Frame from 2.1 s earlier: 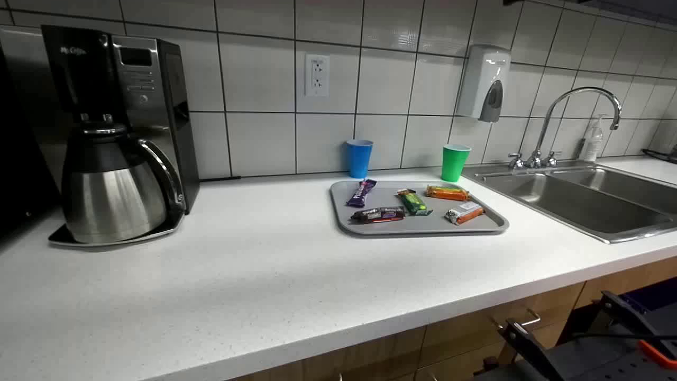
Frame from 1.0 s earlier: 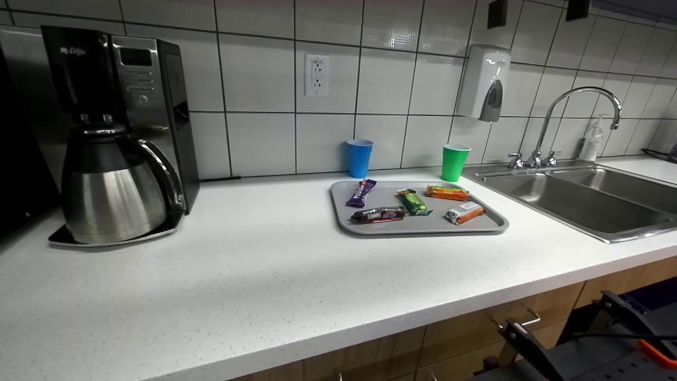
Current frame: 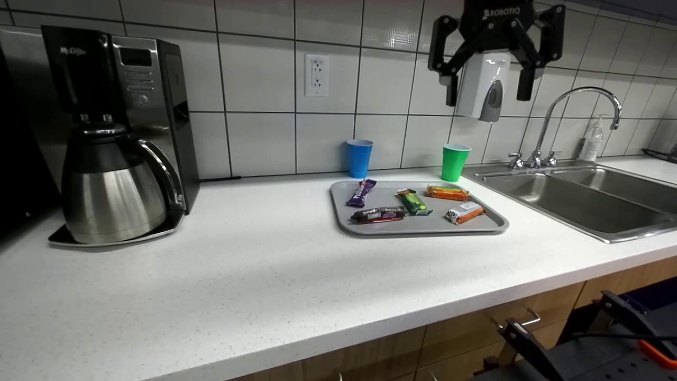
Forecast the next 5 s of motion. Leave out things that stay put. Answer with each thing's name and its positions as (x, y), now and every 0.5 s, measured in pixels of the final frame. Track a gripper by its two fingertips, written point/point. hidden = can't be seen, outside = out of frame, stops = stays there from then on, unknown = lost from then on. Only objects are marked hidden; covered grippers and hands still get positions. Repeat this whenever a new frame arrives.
gripper: (518, 100)/(454, 105) (494, 128)/(436, 132) (471, 153)/(420, 156) (454, 162)/(408, 164) (439, 168)/(396, 168) (415, 172)/(376, 171) (400, 182)/(364, 180) (397, 187)/(363, 185) (391, 189)/(360, 187) (386, 189)/(355, 187) (383, 194)/(353, 193)

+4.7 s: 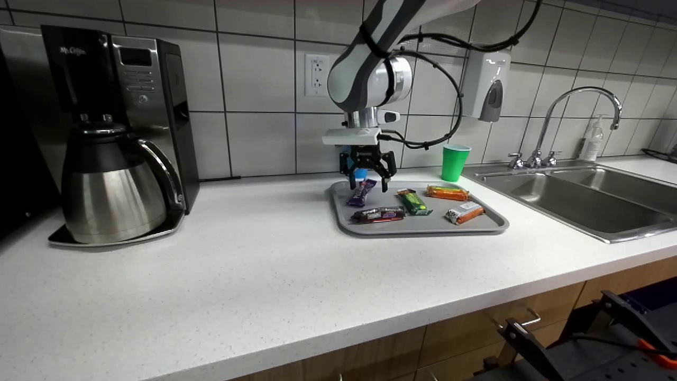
purple snack bar: (361, 193) (361, 193) (361, 193) (362, 194) (362, 186) (353, 178) (337, 178) (325, 180) (321, 183) (319, 188) (317, 193)
gripper: (384, 191)/(354, 189) (382, 195)/(353, 194) (375, 197)/(353, 196) (366, 198)/(358, 197) (364, 190)/(357, 190) (356, 182)/(350, 182) (340, 181)/(333, 180) (328, 185)/(322, 184) (325, 188)/(318, 187) (323, 193)/(317, 192) (320, 194)/(313, 193)

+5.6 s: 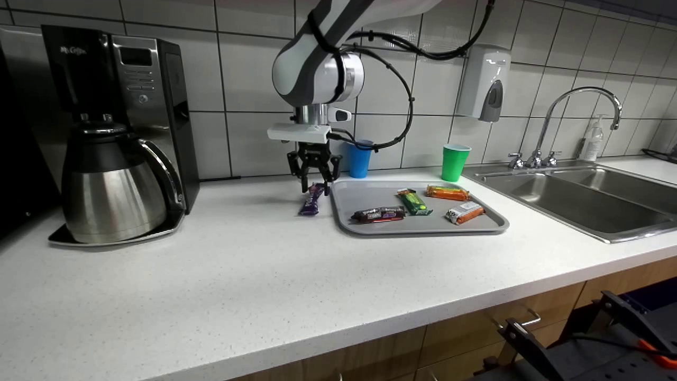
gripper: (327, 194)/(306, 192) (333, 187)/(302, 184) (344, 183)/(313, 180) (360, 179)/(327, 177) (378, 184)/(343, 182) (394, 189)/(358, 186) (401, 198)/(366, 194) (403, 203)/(370, 198) (404, 211)/(372, 206) stops

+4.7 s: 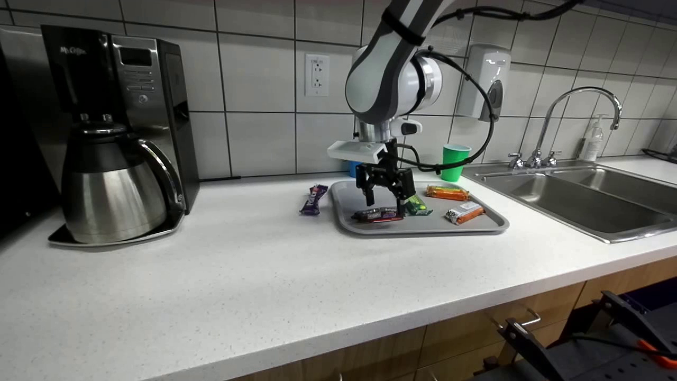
dark brown snack bar: (378, 215) (378, 215) (378, 215) (378, 216) (375, 211) (369, 205) (360, 203) (351, 207) (343, 218) (337, 228) (335, 240)
gripper: (401, 213)/(371, 206) (400, 216)/(370, 208) (394, 219)/(375, 214) (386, 218)/(381, 217) (382, 215)/(377, 213) (376, 209)/(371, 207) (367, 206)/(361, 205) (359, 210)/(352, 209) (352, 222)/(345, 220) (349, 228)/(341, 227) (345, 239)/(337, 238)

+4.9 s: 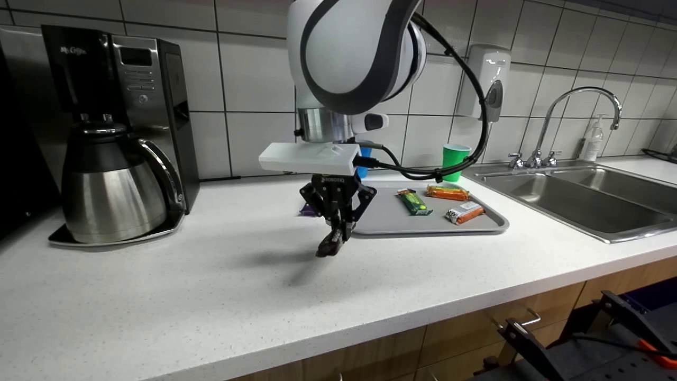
dark brown snack bar: (335, 238) (335, 251) (335, 262) (336, 270) stops
gripper: (346, 237)/(338, 236) (346, 249)/(338, 248) (346, 258)/(338, 257) (354, 262)/(330, 261) (363, 253)/(316, 250) (365, 239)/(318, 236) (387, 224)/(340, 221) (412, 214)/(365, 213) (429, 207)/(384, 208) (440, 201)/(396, 203) (444, 196)/(402, 197)

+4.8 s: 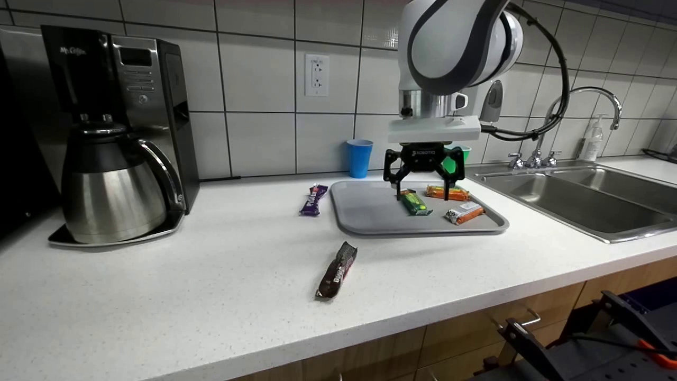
gripper: (443, 198)/(400, 199) (443, 195)/(402, 196) (441, 195)/(403, 195) (442, 194)/(406, 195) (440, 195)/(405, 196) (439, 198)/(404, 197) (436, 197)/(403, 196) (434, 200)/(401, 199) (431, 202)/(401, 202) (423, 205)/(408, 205) (422, 202)/(407, 202)

